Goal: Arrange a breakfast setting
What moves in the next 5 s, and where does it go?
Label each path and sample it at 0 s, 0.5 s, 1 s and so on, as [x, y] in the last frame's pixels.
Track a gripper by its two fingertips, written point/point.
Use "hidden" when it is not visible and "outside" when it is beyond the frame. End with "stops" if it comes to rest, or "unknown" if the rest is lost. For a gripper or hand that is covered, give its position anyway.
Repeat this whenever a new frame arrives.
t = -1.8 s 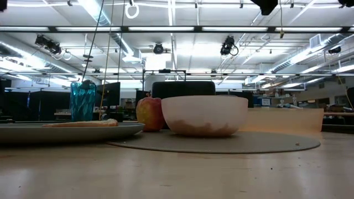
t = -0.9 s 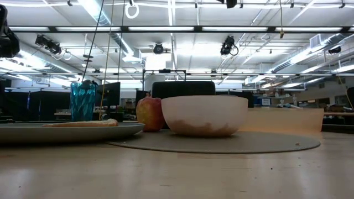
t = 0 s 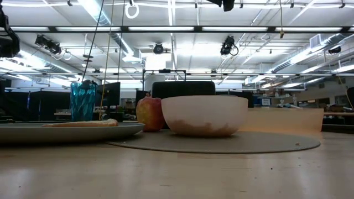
robot's left gripper: outside outside outside outside outside outside outside [121, 6]/outside [97, 36]/[109, 36] [90, 55]/[106, 58] [81, 70]/[98, 74]
robot's right gripper: outside outside outside outside outside outside outside/[181, 16] [181, 10]/[184, 22] [200, 18]/[195, 30] outside/[201, 9] outside/[206, 0]

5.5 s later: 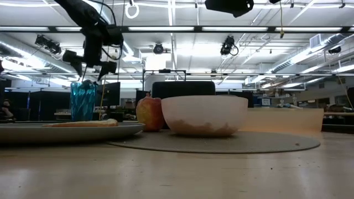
blue textured glass: [83, 103] [83, 103] [83, 103] [83, 103] [85, 103] [86, 103] [86, 103] [91, 104] [98, 104] stops
metal spoon: [85, 101] [85, 101] [85, 101] [85, 101] [86, 100] [87, 99] [87, 98] [89, 96] [93, 94] [99, 86] [103, 66]
robot's left gripper: [81, 75]/[98, 79] [79, 78]/[96, 82] [79, 85]/[95, 89] [79, 84]/[92, 87] [83, 84]/[92, 86] [85, 84]/[92, 86] [84, 81]/[91, 82] [88, 80]/[91, 81] [93, 77]/[94, 78] [99, 72]/[101, 72] [106, 53]/[107, 53]
robot's right gripper: outside/[207, 5] outside/[208, 8] outside/[208, 8] outside/[209, 8] outside/[208, 8] outside/[206, 11] outside/[205, 12] outside/[205, 12] outside/[205, 11] outside/[203, 13] outside/[198, 13]

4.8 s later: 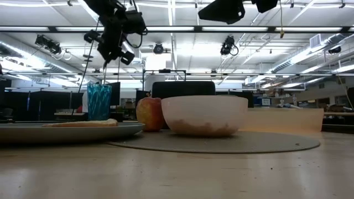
metal spoon: [105, 76] [100, 51] hidden [178, 1] hidden hidden hidden hidden hidden hidden [310, 88]
robot's left gripper: [107, 61]/[108, 61] [108, 34]/[109, 35] outside outside outside outside outside outside outside outside outside
robot's right gripper: outside/[200, 16] outside/[193, 4] outside outside outside outside outside outside outside [184, 17]/[185, 18] [278, 70]/[280, 71]

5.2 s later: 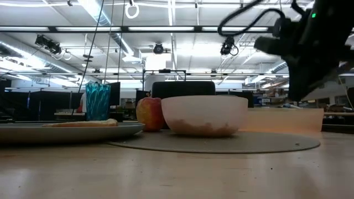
metal spoon: [310, 88] [278, 114] [268, 122] [268, 125] [268, 128] [268, 131] stops
robot's left gripper: outside outside outside outside outside outside outside [112, 15]/[109, 13] [96, 30]/[94, 28] [96, 28]/[94, 27] [95, 27]/[93, 26]
robot's right gripper: [294, 98]/[296, 98] [263, 124]/[265, 125] [261, 131]/[263, 132] [261, 134]/[264, 134] [260, 134]/[266, 135] [256, 107]/[263, 109] [224, 62]/[226, 64] [207, 10]/[207, 10] outside [278, 0]/[278, 1] outside

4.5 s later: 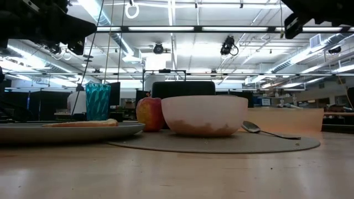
robot's left gripper: [96, 28]/[94, 27] [95, 27]/[93, 26] [91, 40]/[90, 39] [77, 33]/[74, 32] [81, 35]/[81, 35] [86, 39]/[86, 39] stops
robot's right gripper: [278, 0]/[278, 1] outside [284, 41]/[283, 41] [281, 42]/[280, 43] stops

